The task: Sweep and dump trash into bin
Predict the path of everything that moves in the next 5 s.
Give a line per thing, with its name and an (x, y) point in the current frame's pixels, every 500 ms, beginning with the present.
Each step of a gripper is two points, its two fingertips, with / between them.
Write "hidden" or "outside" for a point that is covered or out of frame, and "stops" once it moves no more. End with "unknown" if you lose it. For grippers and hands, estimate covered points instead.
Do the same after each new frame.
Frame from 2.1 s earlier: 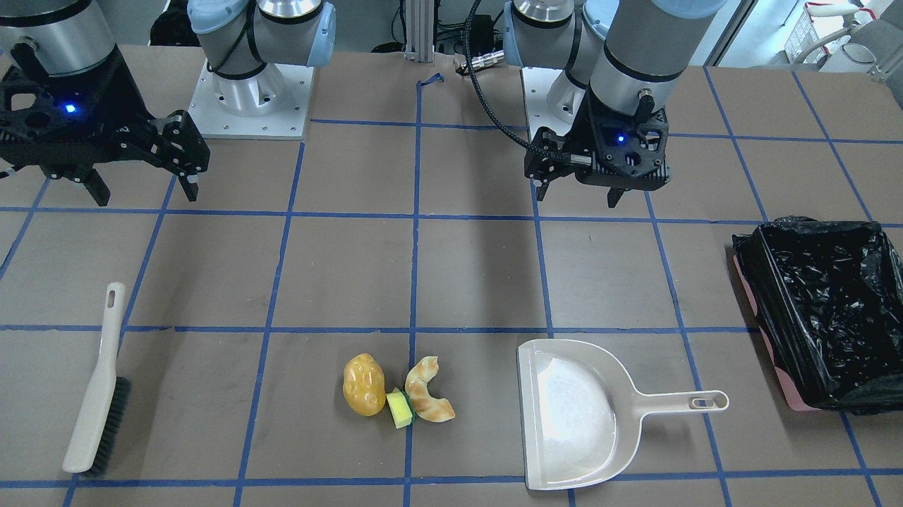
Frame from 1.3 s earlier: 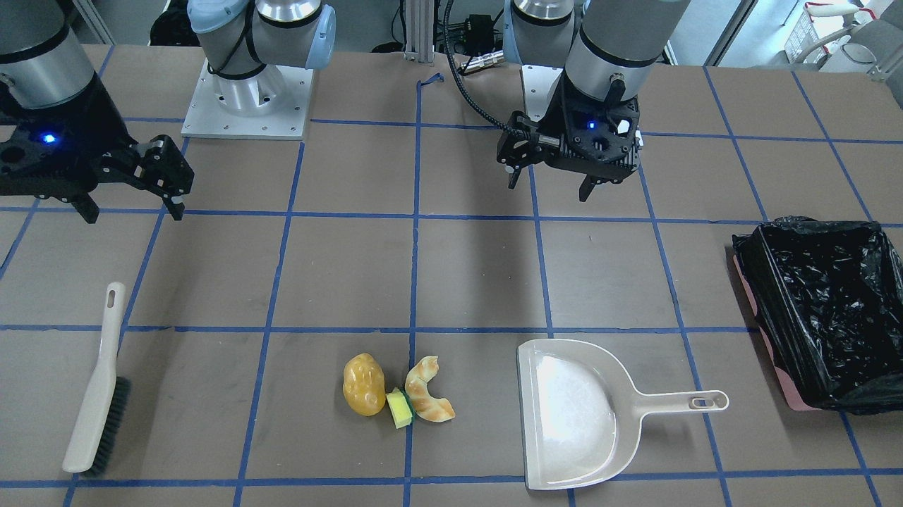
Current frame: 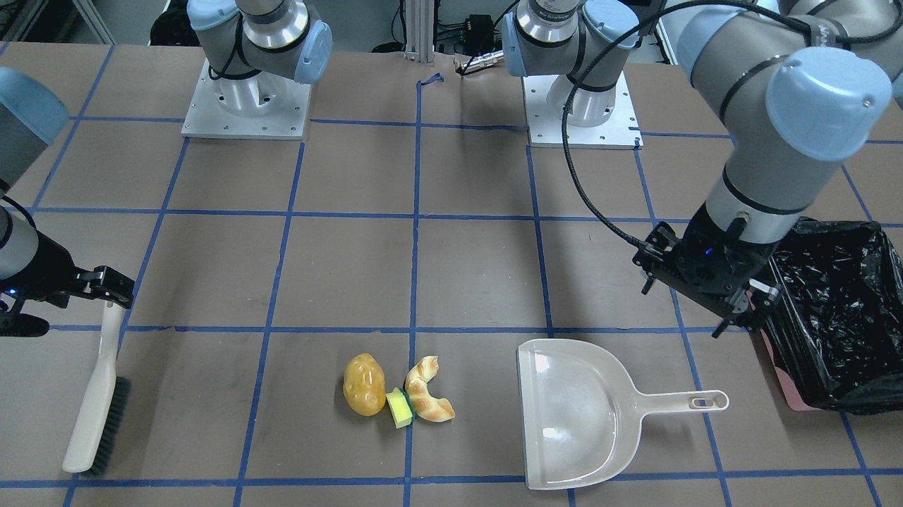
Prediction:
white hand brush: (100, 389) (100, 389) (99, 389) (93, 391) (88, 393) (132, 391) (175, 388) (229, 374) (270, 364) (284, 361) (293, 359)
robot's left gripper: (709, 329)/(645, 291) (724, 396)/(673, 346) (708, 429)/(663, 375) (696, 443)/(667, 385) (690, 445)/(669, 386) (686, 439)/(668, 382) (682, 430)/(667, 380) (677, 426)/(667, 389) (674, 423)/(666, 393) stops
robot's right gripper: (128, 304)/(67, 303) (141, 310)/(85, 310) (140, 310)/(91, 311) (124, 313)/(108, 313) (117, 312)/(100, 312) (138, 310)/(120, 310) (197, 300)/(179, 299) (266, 287)/(249, 284) (302, 280)/(287, 277) (319, 278)/(304, 275) (320, 279)/(305, 275)

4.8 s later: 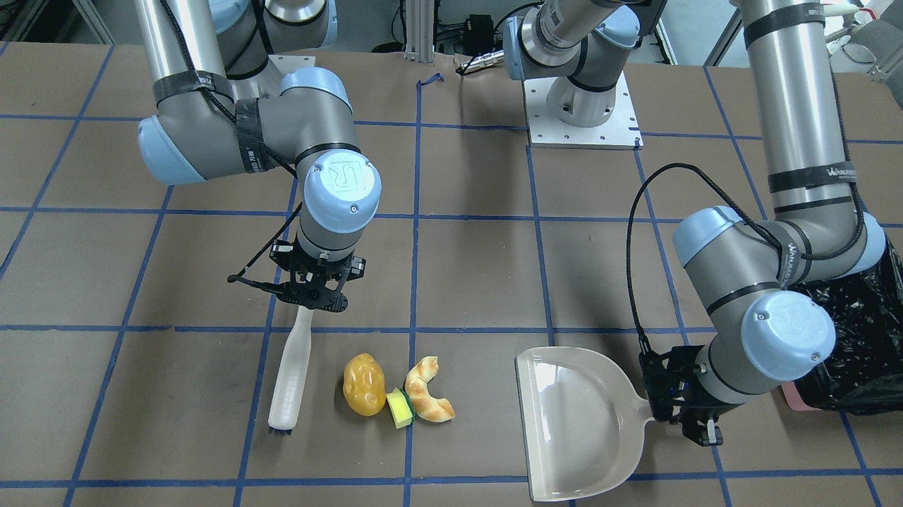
white hand brush: (293, 359) (293, 359) (297, 359) (311, 357) (331, 354) (350, 351) (369, 354) (388, 352) (407, 348) (431, 352) (455, 356)
orange-yellow potato: (364, 384) (364, 384) (364, 384) (365, 385) (375, 386) (384, 387) (400, 390) (416, 390) (434, 391) (457, 396) (480, 402)
yellow-green sponge piece: (399, 408) (399, 408) (399, 408) (400, 409) (406, 412) (411, 415) (429, 417) (445, 418) (461, 418) (486, 422) (511, 426)
curved croissant: (426, 390) (426, 390) (426, 390) (427, 390) (430, 389) (433, 389) (447, 389) (462, 389) (478, 390) (498, 391) (517, 392)
robot's right gripper: (320, 279)/(305, 275) (320, 279)/(305, 276) (321, 279)/(306, 276) (337, 280)/(323, 276) (360, 278)/(346, 275) (373, 276)/(359, 274) (392, 281)/(378, 279) (414, 277)/(401, 274) (433, 274)/(419, 270) (452, 281)/(439, 277) (474, 285)/(460, 282)

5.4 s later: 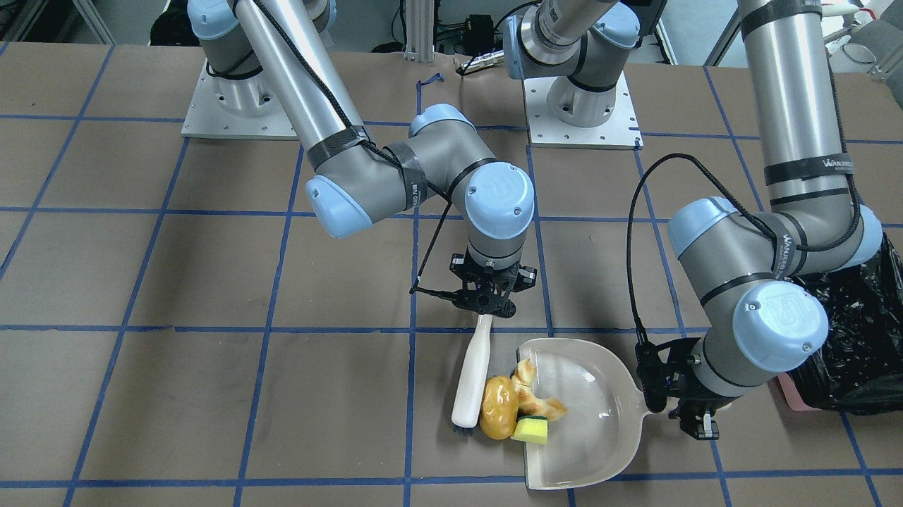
white hand brush: (474, 359) (506, 357) (531, 353) (550, 349) (550, 349) (550, 349) (512, 354) (447, 361) (345, 355) (238, 347) (131, 338)
white dustpan: (588, 410) (591, 411) (593, 411) (596, 411) (600, 410) (604, 409) (617, 405) (636, 399) (703, 377) (775, 353) (848, 330)
orange-yellow potato: (498, 407) (533, 412) (555, 418) (573, 423) (575, 423) (576, 424) (588, 420) (607, 415) (684, 391) (768, 365) (851, 339)
yellow-green sponge piece: (531, 430) (565, 432) (587, 432) (604, 432) (608, 432) (612, 431) (626, 427) (647, 419) hidden hidden hidden
curved croissant: (533, 393) (564, 393) (581, 389) (593, 386) (595, 386) (597, 386) (609, 381) (626, 374) (695, 350) (770, 324) (845, 298)
robot's left gripper: (672, 414)/(668, 394) (675, 414)/(670, 393) (678, 414)/(673, 394) (679, 414)/(674, 394) (687, 414)/(681, 393) (689, 413)/(683, 392) (696, 410)/(690, 389) (721, 400)/(714, 379) (785, 380)/(776, 359) (887, 353)/(873, 333) outside
robot's right gripper: (496, 290)/(482, 287) (527, 288)/(513, 285) (555, 286)/(540, 284) (570, 279)/(555, 278) (573, 281)/(558, 280) (573, 280)/(558, 279) (550, 268)/(535, 266) (476, 276)/(461, 273) (380, 279)/(364, 276) (262, 267)/(246, 265) (148, 249)/(130, 249)

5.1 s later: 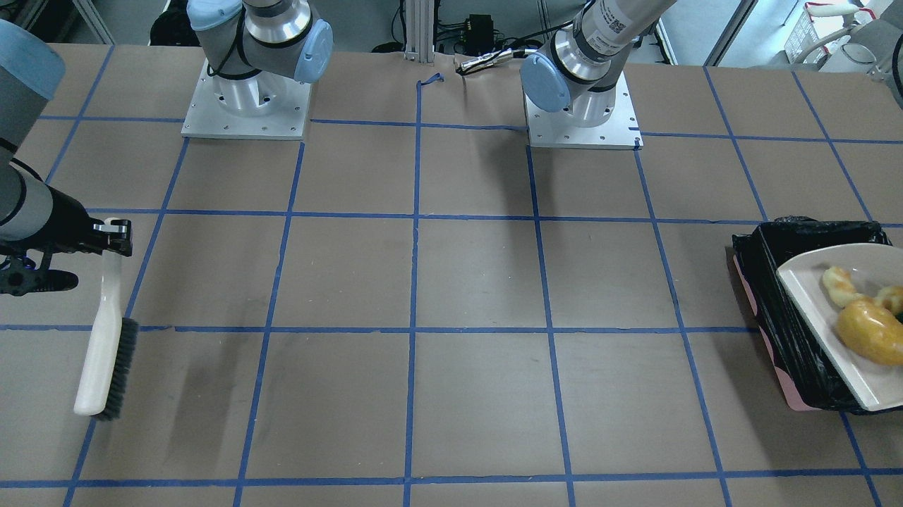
white hand brush: (106, 337) (94, 354) (92, 364) (98, 366) (99, 365) (98, 363) (96, 362) (94, 361) (92, 361) (83, 361) (47, 361)
white dustpan: (865, 324) (892, 302) (902, 291) (902, 289) (902, 294) (889, 306) (808, 336) (730, 360) (652, 384) (587, 405) (577, 407)
orange-yellow potato: (871, 332) (890, 306) (879, 312) (845, 341) (829, 364) (830, 365) hidden hidden hidden (830, 365) (830, 365)
yellow-green sponge piece: hidden hidden hidden (883, 322) (849, 351) (849, 351) hidden hidden hidden (849, 351) (849, 351)
curved croissant: (862, 292) (887, 266) (885, 265) (856, 289) (811, 328) (811, 328) hidden hidden hidden hidden hidden
robot's left gripper: outside outside outside outside outside outside outside (794, 365)/(784, 342) (707, 390)/(700, 368) (673, 407)/(668, 386) (655, 417)/(651, 396)
robot's right gripper: (132, 251)/(115, 251) (114, 278)/(98, 278) (116, 287)/(100, 288) (121, 288)/(105, 288) (122, 288)/(105, 289) (133, 288)/(91, 290) (136, 288)/(84, 290) (133, 289)/(81, 291) (105, 289)/(44, 291) (66, 235)/outside (59, 187)/outside

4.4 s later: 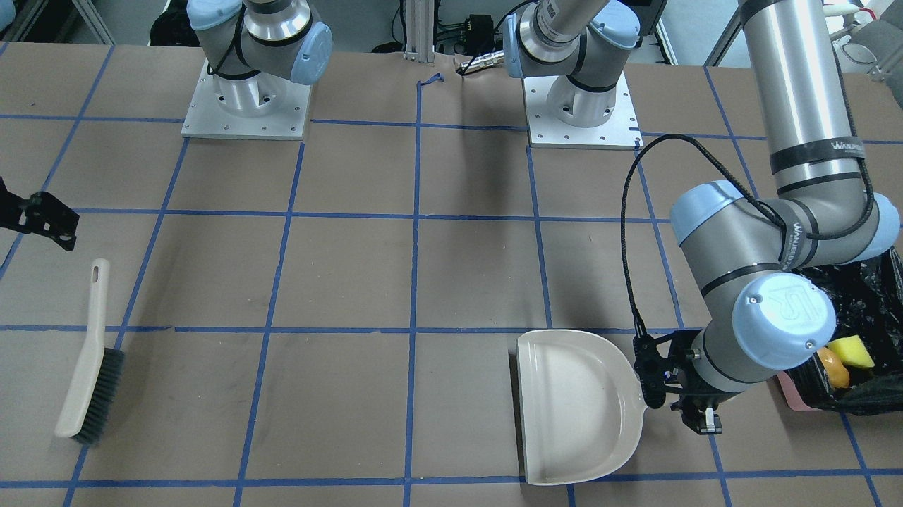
white hand brush: (90, 361) (53, 361) (17, 361) stops
white dustpan: (588, 404) (578, 406) (569, 408) stops
robot's left gripper: (677, 405)/(672, 384) (656, 417)/(652, 396) (652, 414)/(648, 393) (652, 408)/(648, 387) (652, 410)/(647, 383) (662, 416)/(654, 380) (670, 420)/(659, 375) (671, 421)/(659, 368) (687, 398)/(669, 345) (680, 330)/(654, 278) (633, 267)/(596, 221)
robot's right gripper: (72, 248)/outside (54, 190)/outside (114, 191)/(35, 184) (186, 192)/(112, 186) (212, 191)/(140, 186) stops

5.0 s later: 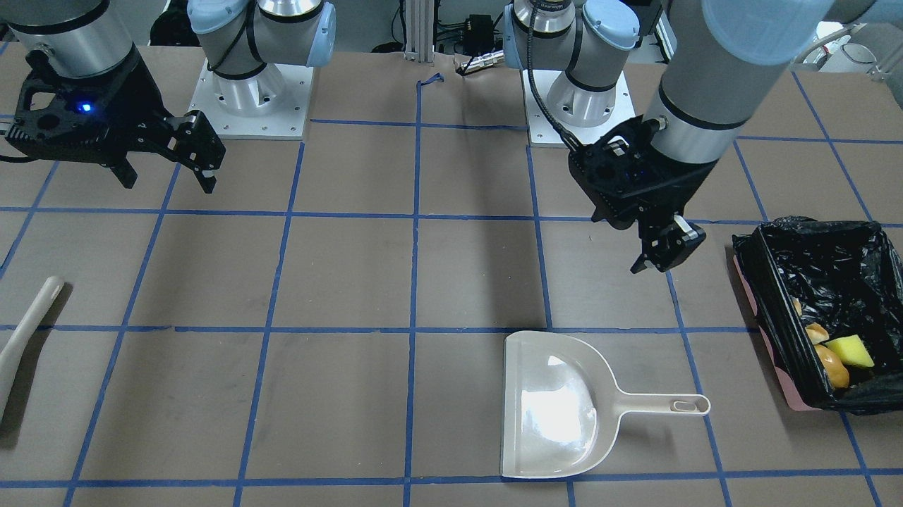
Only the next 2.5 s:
robot's left gripper: (636, 270)/(599, 223) (614, 226)/(560, 182) (622, 215)/(562, 178) (628, 205)/(560, 182) (630, 195)/(560, 185) (630, 192)/(560, 185)

